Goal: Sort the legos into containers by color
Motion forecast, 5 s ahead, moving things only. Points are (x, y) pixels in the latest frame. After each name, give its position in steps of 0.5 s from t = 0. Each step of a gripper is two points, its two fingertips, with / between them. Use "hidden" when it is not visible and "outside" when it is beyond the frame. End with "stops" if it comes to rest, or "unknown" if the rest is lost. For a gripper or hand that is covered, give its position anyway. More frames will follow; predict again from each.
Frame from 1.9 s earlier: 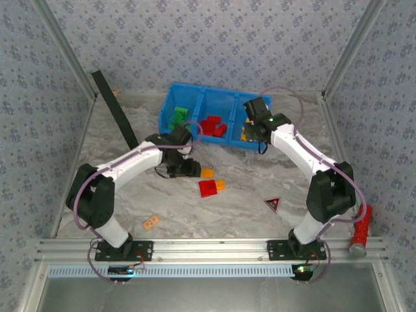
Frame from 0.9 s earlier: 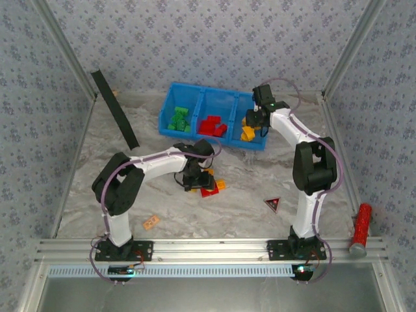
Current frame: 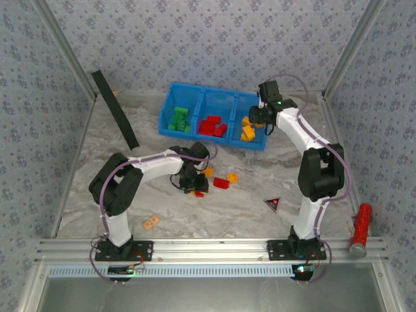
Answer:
red lego brick: (199, 192) hidden hidden hidden hidden (214, 125) stops
robot's left gripper: (196, 193)/(204, 193) (191, 180)/(197, 180) (203, 123)/(208, 123) (210, 123)/(215, 122) (211, 125)/(217, 124) (209, 125)/(219, 124) (209, 124)/(219, 123) (190, 150)/(203, 150) (198, 180)/(212, 175) (206, 188)/(219, 182) (210, 187)/(223, 181)
robot's right gripper: (254, 117)/(265, 117) (243, 145)/(258, 140) (221, 183)/(228, 167) (225, 176)/(233, 163) (224, 175)/(238, 170) (226, 178)/(240, 177) (230, 178)/(238, 177) (243, 170)/(251, 169) (253, 130)/(260, 129) (251, 126)/(257, 125) (247, 124)/(259, 122)

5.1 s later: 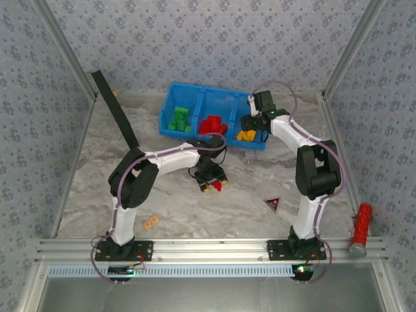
red lego brick: (215, 184) (214, 185) (207, 189) (204, 176) (208, 142) (212, 111) (215, 123) (218, 122) hidden (222, 109) (222, 109)
robot's left gripper: (210, 189)/(222, 184) (210, 191)/(220, 186) (210, 191)/(214, 189) (198, 177)/(203, 175) (203, 113)/(208, 111) (210, 111)/(215, 110) (213, 122)/(217, 120) (213, 124)/(221, 120) (213, 121)/(225, 116) (202, 94)/(215, 89) (162, 104)/(178, 102)
robot's right gripper: (246, 124)/(259, 122) (247, 117)/(262, 115) (246, 120)/(261, 116) (227, 144)/(239, 133) (212, 171)/(218, 153) (207, 183)/(209, 164) (204, 182)/(206, 162) (202, 181)/(203, 162) (202, 181)/(203, 165) (202, 181)/(203, 172) (207, 177)/(207, 171)

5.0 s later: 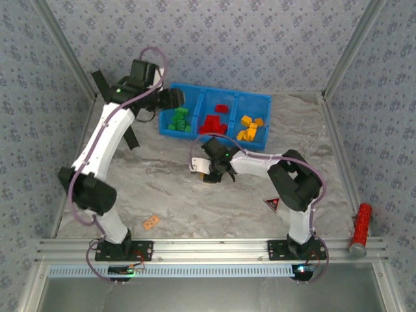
long yellow lego brick: (207, 174) hidden hidden hidden (242, 127) stops
robot's left gripper: (164, 103)/(180, 100) (128, 129)/(148, 127) (123, 136)/(144, 135) (121, 142)/(143, 141) (124, 143)/(146, 140) (114, 147)/(137, 140) (105, 162)/(128, 155) (117, 156)/(140, 154) (118, 149)/(140, 147) stops
robot's right gripper: (206, 178)/(207, 171) (231, 136)/(235, 131) (246, 113)/(252, 110) (249, 118)/(256, 115) (248, 120)/(258, 116) (252, 112)/(276, 104) (263, 152)/(287, 149) (264, 156)/(288, 153) (278, 160)/(301, 160) (273, 153)/(295, 152) (274, 151)/(296, 150)

